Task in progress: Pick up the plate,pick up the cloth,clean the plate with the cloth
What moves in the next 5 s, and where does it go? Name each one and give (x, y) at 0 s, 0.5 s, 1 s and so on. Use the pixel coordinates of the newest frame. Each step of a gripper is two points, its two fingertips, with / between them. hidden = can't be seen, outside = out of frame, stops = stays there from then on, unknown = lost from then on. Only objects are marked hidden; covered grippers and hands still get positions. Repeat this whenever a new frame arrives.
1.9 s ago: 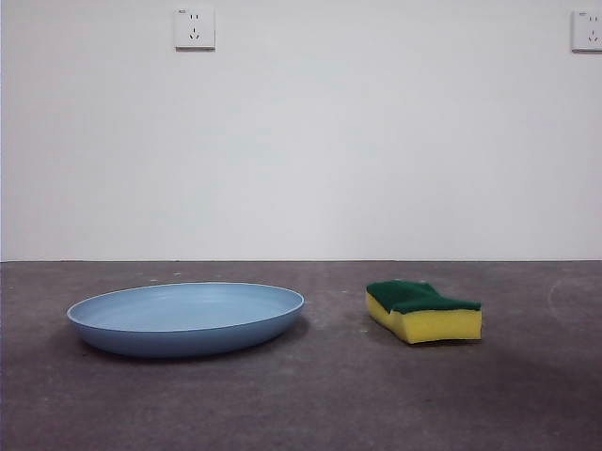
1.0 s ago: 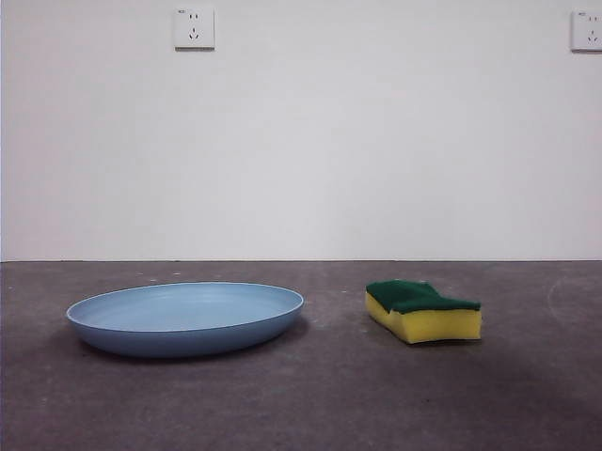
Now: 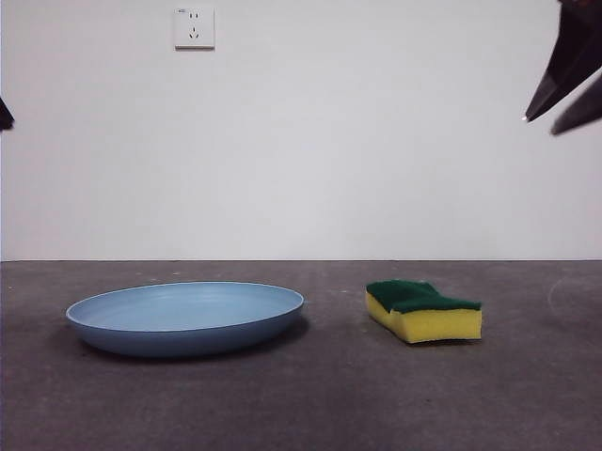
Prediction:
blue plate: (185, 319) (185, 319) (185, 319) (192, 319) (197, 258) (178, 170) (167, 177) (190, 188) (254, 178) (284, 171) (278, 168)
green and yellow sponge: (423, 312) (423, 312) (423, 312) (423, 312) (423, 312) (423, 312) (420, 308) (391, 174) (334, 133) (343, 171) (342, 163)
left gripper: (13, 122)/(9, 129) (106, 176)/(43, 201) (115, 264)/(65, 273) (116, 313)/(105, 311) (120, 236)/(111, 235) (99, 150)/(91, 150) (89, 156)/(81, 155) (110, 163)/(100, 161) (164, 157)/(155, 155) (192, 146)/(183, 145) (186, 145)/(177, 144)
right gripper: (526, 119)/(553, 133) (499, 112)/(577, 156) (501, 116)/(581, 161) (503, 118)/(583, 164) (415, 139)/(493, 163) (384, 286)/(458, 288) (403, 298)/(439, 293) (385, 163)/(403, 160) (331, 122)/(342, 120) (338, 160)/(351, 157) (337, 154)/(349, 151)

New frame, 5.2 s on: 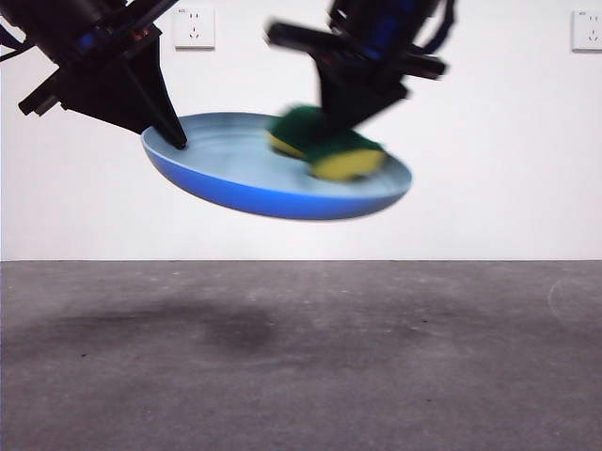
blue plate: (277, 166) (293, 157) (285, 164) (283, 158) (227, 214) (203, 308) (201, 317) stops
green and yellow sponge: (326, 145) (309, 170) (370, 158) (274, 124) (386, 112) (419, 13) (410, 152) (414, 282) (425, 307) stops
left gripper: (182, 148)/(174, 147) (200, 135)/(191, 134) (191, 141)/(182, 141) (190, 142)/(180, 142) (147, 183)/(137, 182) (129, 292)/(112, 290) (169, 226)/(102, 234) (178, 105)/(91, 131) (152, 71)/(71, 95) (120, 60)/(84, 69) (88, 92)/(83, 97)
right gripper: (322, 137)/(333, 134) (304, 158)/(318, 155) (361, 153)/(372, 150) (271, 118)/(283, 116) (374, 128)/(388, 124) outside (406, 142)/(418, 139) (391, 282)/(426, 272) (389, 255)/(454, 251) (428, 112)/(463, 116) (499, 89)/(504, 94)

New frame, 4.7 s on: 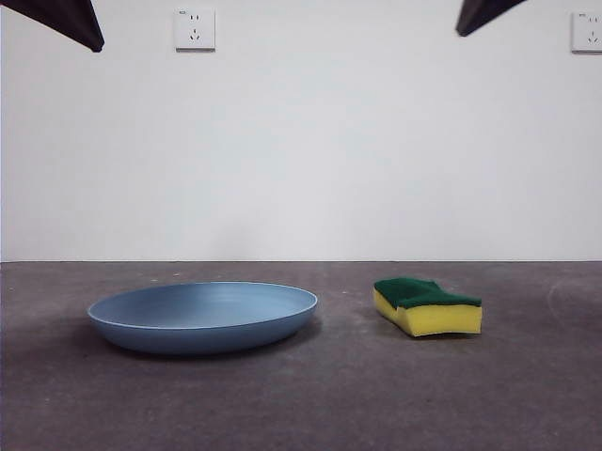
left gripper: (102, 47)/(97, 51) (76, 129)/(71, 136) (58, 106)/(54, 114) outside outside outside outside outside outside outside outside
right gripper: (458, 31)/(463, 36) (533, 138)/(538, 144) (533, 138)/(538, 144) (533, 138)/(538, 144) (532, 138)/(537, 144) (533, 138)/(538, 144) outside outside outside outside outside

